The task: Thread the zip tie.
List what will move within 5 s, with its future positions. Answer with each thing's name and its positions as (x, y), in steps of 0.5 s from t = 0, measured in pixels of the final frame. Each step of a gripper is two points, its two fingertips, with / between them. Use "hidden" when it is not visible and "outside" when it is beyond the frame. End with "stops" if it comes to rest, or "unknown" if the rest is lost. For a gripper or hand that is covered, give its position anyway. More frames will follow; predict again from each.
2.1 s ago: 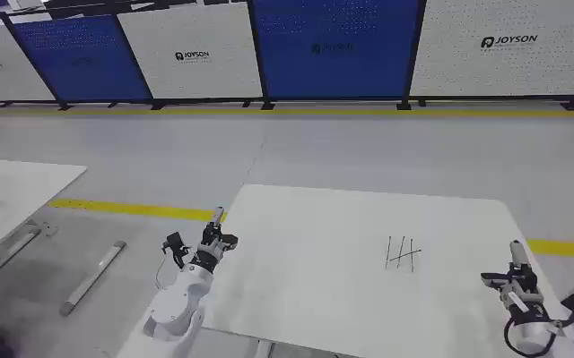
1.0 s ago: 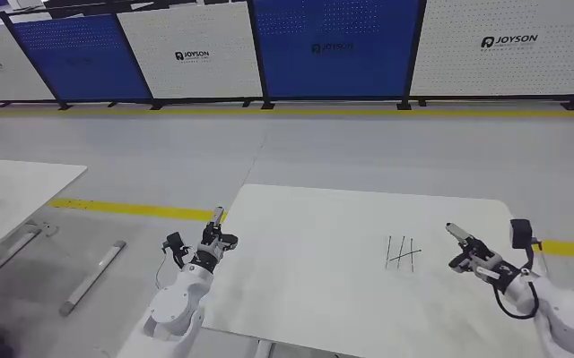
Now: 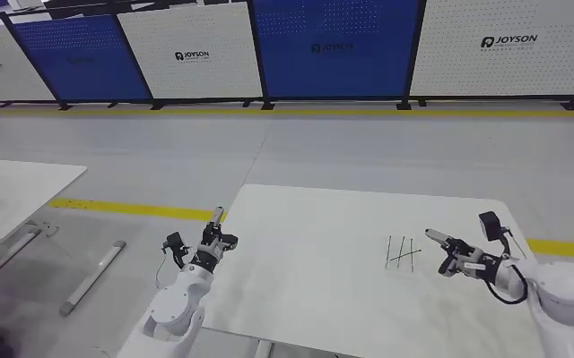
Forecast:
robot's right gripper: (426, 230)/(440, 265) (418, 228)/(438, 265) (423, 220)/(446, 251) (417, 221)/(441, 252) (410, 225)/(437, 254) (408, 227)/(434, 256) (408, 230)/(431, 255) (411, 240)/(424, 253) (413, 242)/(423, 252) stops

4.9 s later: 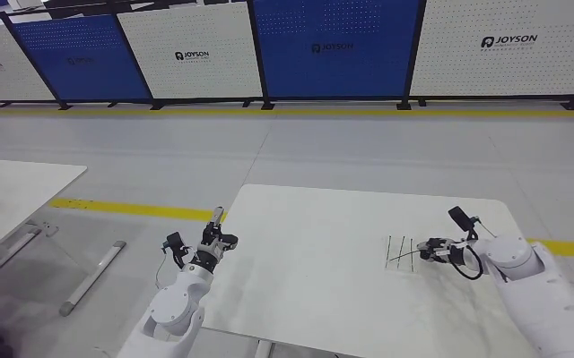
black zip tie: (405, 255) (408, 254) (411, 253) (411, 251) (399, 250) (387, 248) (387, 237) (393, 245) (381, 244) (370, 242) (360, 243)
robot's left gripper: (230, 235)/(219, 205) (230, 235)/(219, 205) (230, 235)/(219, 205) (230, 235)/(219, 205) (230, 235)/(219, 205) (230, 235)/(219, 205) (230, 235)/(219, 205) (230, 235)/(219, 205) (283, 255)/(291, 233) (282, 252)/(287, 228) (308, 265)/(316, 243)
robot's right gripper: (415, 245)/(420, 250) (417, 246)/(417, 247) (418, 245)/(418, 245) (427, 239)/(427, 239) (415, 243)/(415, 243) (403, 237)/(403, 237) (407, 230)/(407, 230) (414, 241)/(414, 241) (414, 241)/(414, 241) (405, 237)/(405, 237) (373, 239)/(373, 239)

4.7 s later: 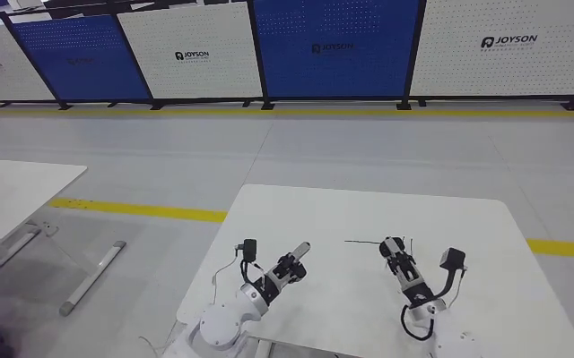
black zip tie: (365, 242) (357, 244) (350, 246) (344, 248) stops
robot's left gripper: (300, 263)/(308, 242) (308, 265)/(316, 243) (334, 268)/(346, 246) (336, 262)/(346, 240) (340, 255)/(344, 230) (344, 257)/(352, 235) (349, 247)/(353, 235) (349, 242)/(349, 242) (345, 248)/(349, 238) (349, 243)/(349, 243) (346, 242)/(346, 242)
robot's right gripper: (385, 237)/(385, 237) (373, 239)/(373, 239) (373, 239)/(373, 239) (363, 242)/(363, 242) (363, 242)/(363, 242) (363, 242)/(363, 242) (363, 242)/(363, 242) (363, 242)/(363, 242) (363, 242)/(363, 242) (363, 242)/(363, 242) (383, 243)/(382, 255)

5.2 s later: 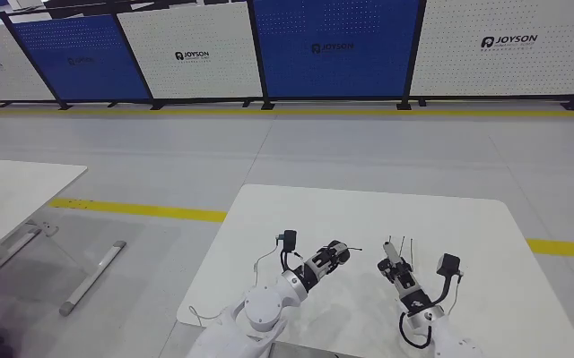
black zip tie: (342, 248) (339, 242) (333, 239) (332, 237) (327, 230) (322, 223) (313, 217) (312, 223) (317, 229) (312, 246) (317, 245)
robot's left gripper: (346, 242)/(346, 242) (340, 234)/(340, 234) (337, 233)/(337, 233) (337, 233)/(337, 233) (331, 224)/(331, 224) (327, 220)/(327, 220) (316, 211)/(316, 210) (316, 217)/(316, 217) (321, 225)/(321, 225) (317, 245)/(317, 245) (318, 242)/(318, 242)

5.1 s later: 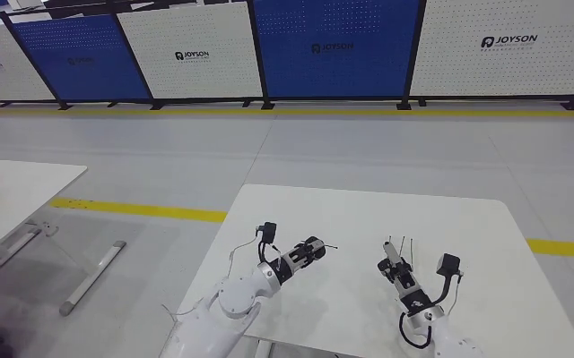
black zip tie: (318, 244) (326, 239) (325, 236) stops
robot's left gripper: (323, 240)/(323, 239) (330, 234)/(330, 234) (327, 227)/(327, 227) stops
robot's right gripper: (385, 243)/(383, 258) (385, 243)/(383, 258) (385, 243)/(383, 258) (389, 238)/(386, 255) (407, 212)/(418, 240) (407, 212)/(418, 240) (407, 212)/(418, 240) (391, 224)/(423, 240) (391, 225)/(424, 241) (386, 239)/(421, 251) (383, 248)/(418, 260)

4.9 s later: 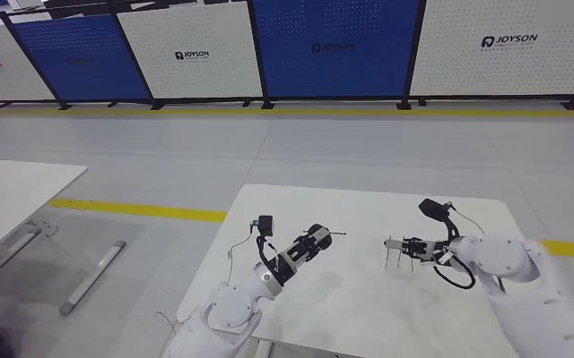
robot's right gripper: (384, 243)/(420, 255) (377, 256)/(410, 270) (381, 248)/(418, 263) (388, 247)/(432, 262) (392, 248)/(442, 256) (392, 247)/(442, 255) (390, 245)/(441, 250) (390, 245)/(441, 249) (390, 245)/(439, 253) (386, 240)/(433, 247) (391, 244)/(420, 248)

